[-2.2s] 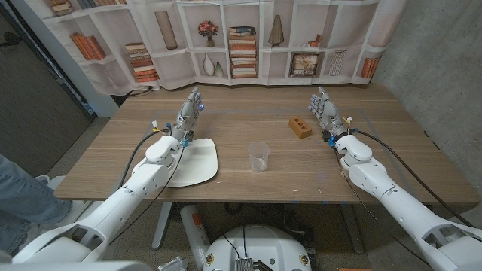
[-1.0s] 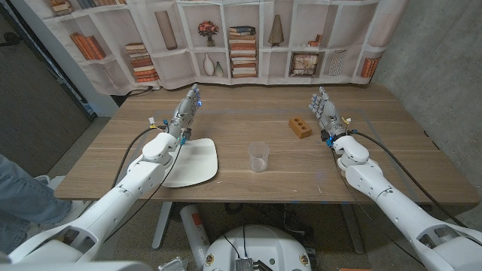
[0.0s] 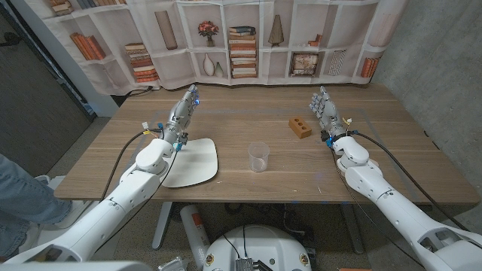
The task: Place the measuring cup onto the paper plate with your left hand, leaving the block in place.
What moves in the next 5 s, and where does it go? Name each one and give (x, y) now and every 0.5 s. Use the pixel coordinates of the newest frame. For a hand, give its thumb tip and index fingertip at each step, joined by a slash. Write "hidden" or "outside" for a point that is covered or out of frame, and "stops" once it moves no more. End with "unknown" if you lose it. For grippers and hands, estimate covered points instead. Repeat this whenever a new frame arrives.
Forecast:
left robot hand: (193, 85)/(196, 89) (194, 86)/(197, 88) (196, 88)/(199, 87) (197, 91)/(200, 89) (202, 95)/(204, 90) (207, 98)/(208, 92) (211, 103)/(211, 94) (215, 108)/(214, 97) (219, 113)/(216, 100) (223, 118)/(219, 102) (229, 123)/(223, 104)

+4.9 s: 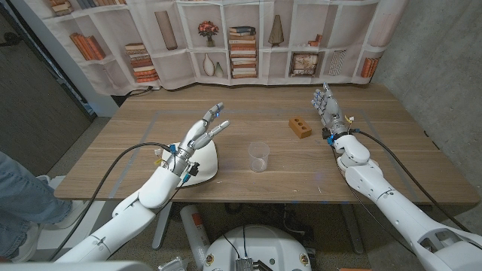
left robot hand: (228, 122)/(222, 104) (233, 126)/(224, 106) (236, 131)/(224, 108) (239, 134)/(225, 110) (240, 137)/(225, 111) (245, 141)/(230, 115) (248, 143)/(232, 117) (252, 147)/(236, 120) (256, 151)/(240, 122) (261, 154)/(244, 125) (265, 157)/(249, 127)

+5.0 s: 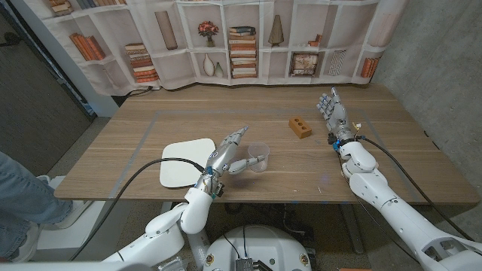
left robot hand: (265, 157)/(249, 126) (267, 158)/(250, 127) (269, 158)/(253, 127) (271, 158)/(256, 128) (273, 159)/(258, 130) (272, 159)/(259, 132) (272, 160)/(259, 134) stops

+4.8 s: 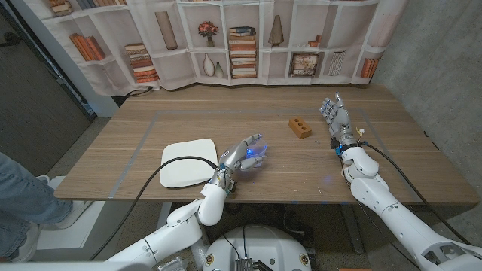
clear plastic measuring cup: (256, 154) (255, 154) (255, 152) (255, 150) (254, 148) (254, 147) (252, 146) (249, 145) (245, 144) (241, 144) (237, 144)
left robot hand: (266, 157)/(261, 135) (266, 154)/(263, 135) (267, 153)/(263, 134) (266, 151)/(263, 132) (266, 149)/(261, 131) (265, 148)/(261, 129) (263, 146)/(259, 128) (260, 146)/(255, 127) (257, 145)/(251, 126) (253, 144)/(247, 125) (248, 144)/(241, 125)

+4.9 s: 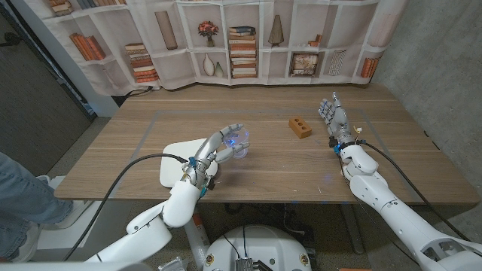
clear plastic measuring cup: (238, 144) (233, 143) (227, 141) (222, 140) (217, 139) (213, 138) (208, 138) (202, 138) (196, 139) (190, 139) (185, 139)
left robot hand: (249, 144)/(242, 125) (245, 143)/(237, 124) (239, 142)/(232, 122) (234, 139)/(227, 120) (230, 138)/(222, 119) (225, 137)/(218, 119) (219, 137)/(211, 119) (213, 136)/(205, 119) (207, 136)/(199, 120) (201, 135)/(192, 120) (195, 135)/(187, 120)

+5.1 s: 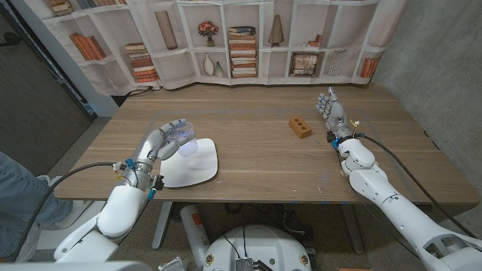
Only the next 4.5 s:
clear plastic measuring cup: (184, 139) (178, 139) (176, 140) (174, 141) (175, 143) (177, 145) (179, 147) (183, 148) (186, 150) (185, 152)
left robot hand: (194, 135)/(186, 120) (188, 135)/(180, 121) (186, 135)/(177, 122) (184, 135)/(174, 122) (185, 139)/(175, 125) (188, 141)/(178, 128) (191, 142)/(180, 129) (194, 143)/(184, 130) (197, 145)/(188, 131) (197, 148)/(186, 134)

